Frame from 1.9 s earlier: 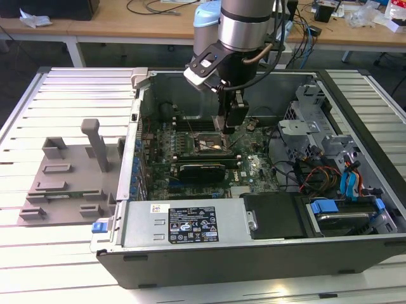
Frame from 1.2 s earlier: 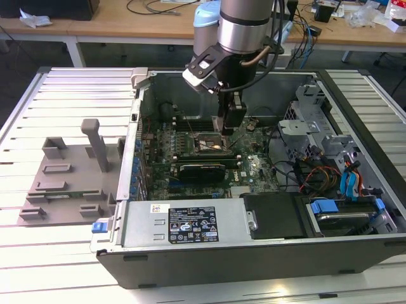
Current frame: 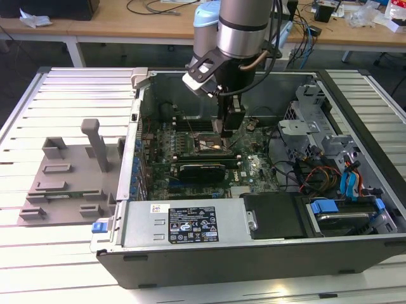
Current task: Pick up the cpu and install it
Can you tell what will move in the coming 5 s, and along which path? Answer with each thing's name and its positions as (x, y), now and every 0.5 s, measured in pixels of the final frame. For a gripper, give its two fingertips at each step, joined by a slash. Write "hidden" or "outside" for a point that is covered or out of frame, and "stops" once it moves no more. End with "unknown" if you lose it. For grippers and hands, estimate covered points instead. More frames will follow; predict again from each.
cpu chip: (218, 127) (218, 127) (218, 129) (218, 129) (215, 129) (211, 128) (210, 127) (208, 127) (207, 128) stops
gripper: (226, 136)/(222, 122) (225, 137)/(222, 123) (225, 137)/(222, 123) (225, 138)/(221, 124) (223, 138)/(220, 125) (219, 137)/(216, 123) (217, 136)/(214, 122) (216, 136)/(213, 122) (214, 136)/(211, 123) stops

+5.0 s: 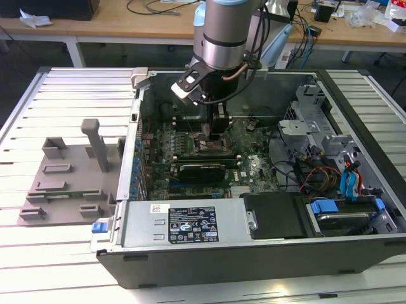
cpu chip: (207, 130) (207, 132) (207, 134) (207, 135) (208, 136) (208, 137) (208, 138) (208, 139) stops
gripper: (213, 139)/(211, 126) (213, 140)/(210, 127) (212, 141)/(210, 129) (212, 143)/(210, 130) (212, 144)/(210, 131) (212, 145)/(209, 132) (212, 146)/(209, 133) (212, 147)/(209, 134) (210, 148)/(208, 135) stops

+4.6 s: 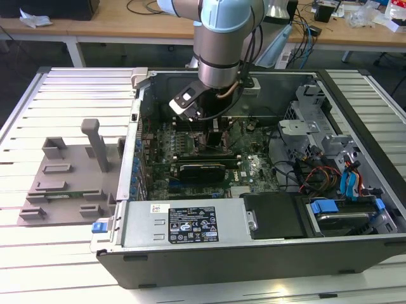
gripper: (210, 150)/(208, 137) (210, 150)/(208, 137) (210, 150)/(208, 138) (210, 151)/(208, 137) (211, 150)/(209, 136) (211, 150)/(209, 135) (211, 150)/(209, 135) (211, 150)/(209, 135) (211, 148)/(209, 133) (211, 142)/(209, 129) (210, 138)/(210, 136)

